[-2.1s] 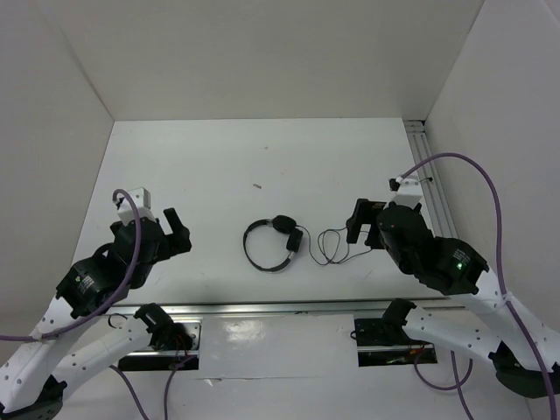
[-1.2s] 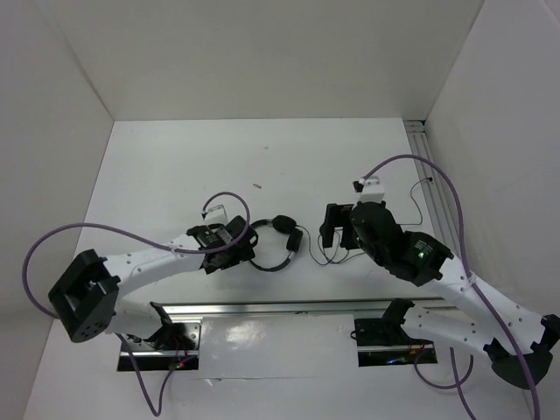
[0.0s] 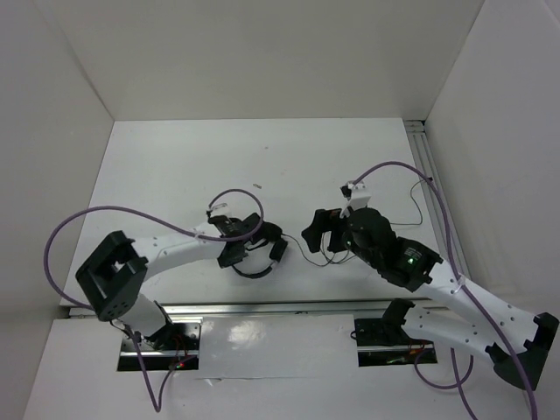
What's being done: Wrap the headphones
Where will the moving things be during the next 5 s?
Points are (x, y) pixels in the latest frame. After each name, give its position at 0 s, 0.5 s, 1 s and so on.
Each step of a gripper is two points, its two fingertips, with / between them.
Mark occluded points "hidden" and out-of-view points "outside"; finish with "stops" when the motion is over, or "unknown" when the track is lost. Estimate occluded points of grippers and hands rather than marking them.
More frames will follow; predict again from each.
black wired headphones: (258, 249) (220, 212) (194, 189) (189, 188) (193, 188) (197, 189) (204, 194) (225, 216) (246, 238) (260, 254) (260, 261)
robot's left gripper: (229, 259)/(229, 259) (177, 211)/(177, 211) (153, 196)/(153, 196) (144, 194)/(144, 194) (153, 195)/(153, 195) (158, 195)/(158, 195) (158, 202)/(158, 202) (197, 208)/(197, 208) (215, 225)/(215, 225) (237, 235)/(237, 235) (234, 234)/(234, 234)
robot's right gripper: (303, 232)/(332, 227) (279, 236)/(300, 218) (258, 242)/(270, 224) (258, 243)/(268, 221) (256, 235)/(265, 215) (247, 224)/(247, 223) (256, 213)/(256, 213) (263, 218)/(263, 218) (282, 216)/(282, 216) (278, 220)/(278, 220) (277, 214)/(278, 212)

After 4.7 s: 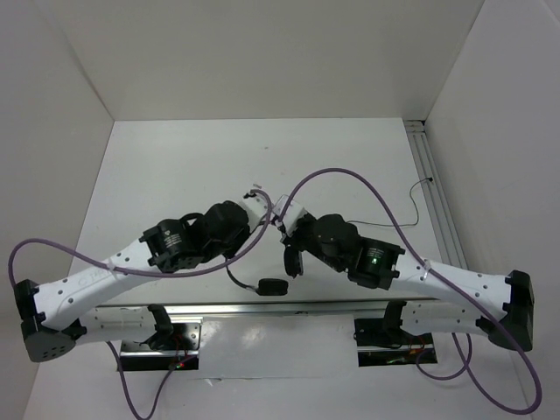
black wired headphones: (263, 259) (259, 262) (260, 251) (257, 233) (244, 206) (236, 182) (232, 178) (236, 194) (247, 233) (251, 247) (251, 245)
robot's left gripper: (241, 237)/(241, 237) (236, 235)/(236, 235) (236, 230)/(236, 230) (227, 213)/(227, 213) (210, 196)/(210, 196) (195, 183)/(195, 183) (189, 173)/(189, 173) (200, 194)/(200, 194) (212, 223)/(212, 223) (224, 237)/(224, 237) (219, 232)/(219, 232)
robot's right gripper: (281, 217)/(281, 217) (274, 216)/(276, 211) (267, 226)/(272, 214) (266, 228)/(268, 221) (266, 226)/(266, 225) (261, 233)/(261, 233) (253, 249)/(253, 249) (253, 237)/(253, 237) (269, 223)/(269, 223) (277, 209)/(279, 207) (269, 210)/(272, 205)

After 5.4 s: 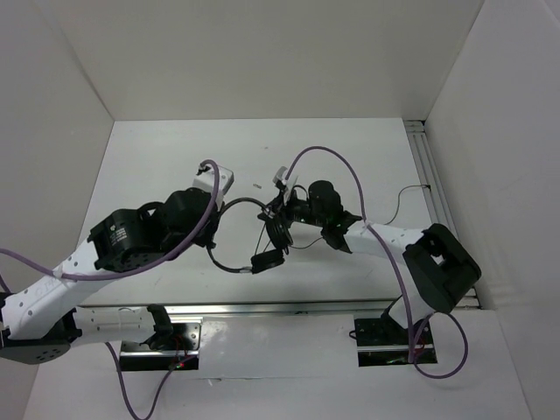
black wired headphones: (250, 236) (242, 214) (224, 191) (211, 152) (200, 136) (206, 157) (228, 190) (248, 219) (246, 204) (240, 186) (228, 166)
robot's left gripper: (217, 222)/(217, 222) (202, 205)/(202, 205) (183, 189)/(183, 189) (180, 155)/(180, 155) (160, 140)/(160, 140) (178, 165)/(178, 165) (205, 199)/(205, 199) (215, 208)/(215, 208) (213, 197)/(213, 197) (200, 175)/(200, 175) (185, 164)/(185, 164)
robot's right gripper: (257, 216)/(261, 210) (254, 227)/(258, 221) (257, 230)/(257, 230) (262, 240)/(262, 240) (256, 247)/(256, 247) (251, 223)/(251, 223) (260, 185)/(260, 185) (273, 170)/(273, 170) (273, 168)/(273, 168) (255, 197)/(257, 195) (255, 215)/(255, 215)

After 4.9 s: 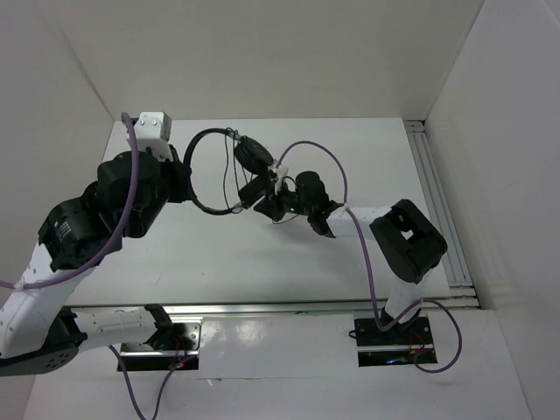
black wired headphones: (228, 171) (224, 148) (211, 153) (229, 210) (250, 235) (253, 224) (254, 204) (250, 192) (241, 184) (226, 172) (218, 172)
robot's left gripper: (189, 167)/(189, 167) (188, 153)/(188, 153) (174, 154)/(174, 154) (202, 208)/(202, 208) (220, 226)/(220, 226) (219, 205)/(219, 205) (220, 192)/(220, 192) (211, 184)/(211, 184) (202, 182)/(202, 182) (184, 180)/(184, 180) (172, 172)/(172, 172)
robot's right gripper: (254, 208)/(254, 208) (254, 238)/(254, 238) (244, 241)/(244, 241) (258, 208)/(258, 208) (283, 181)/(283, 181) (266, 201)/(266, 201) (253, 214)/(254, 212) (259, 228)/(261, 224) (260, 230)/(261, 230) (261, 237)/(261, 237) (248, 257)/(248, 257)

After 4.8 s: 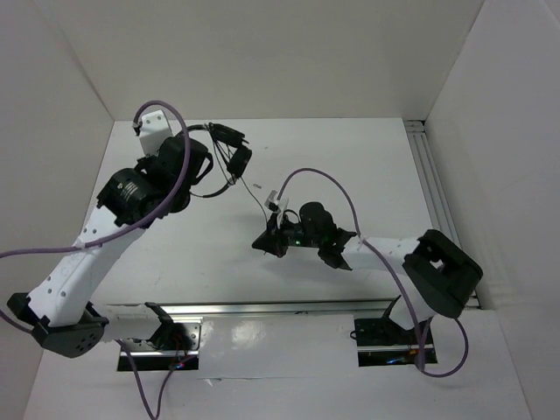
black wired headphones: (215, 160) (222, 189) (240, 229) (260, 263) (260, 262) (252, 251) (242, 234) (251, 236) (263, 216) (291, 197) (321, 178)
robot's left gripper: (175, 170)/(175, 170) (182, 183)/(182, 183) (219, 229)/(219, 229) (239, 252)/(239, 252) (236, 249)/(236, 249) (230, 233)/(230, 233) (215, 220)/(215, 220) (222, 224)/(222, 224) (236, 207)/(236, 207) (247, 205)/(247, 205) (294, 179)/(294, 179)
robot's right gripper: (252, 245)/(252, 245) (243, 261)/(243, 261) (258, 244)/(258, 244) (273, 229)/(273, 229) (283, 224)/(285, 222) (284, 221)/(295, 209) (285, 218)/(309, 197) (308, 199)/(337, 187) (306, 191)/(337, 182) (314, 186)/(347, 180) (324, 181)/(356, 178)

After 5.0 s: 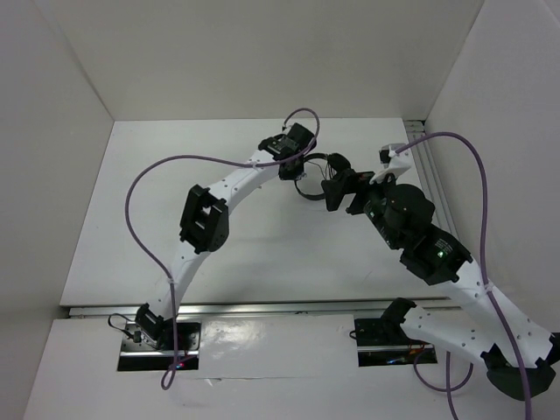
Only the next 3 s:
robot's left gripper: (294, 179)/(294, 179) (302, 175)/(302, 175) (308, 180)/(309, 180) (301, 185)/(314, 183) (283, 189)/(310, 188) (193, 196)/(228, 193) (132, 248)/(165, 246)
robot's right gripper: (324, 181)/(356, 178) (324, 185)/(355, 181) (330, 188)/(361, 184) (322, 193)/(352, 187) (321, 195)/(349, 188) (343, 192)/(375, 185) (378, 208)/(410, 203)

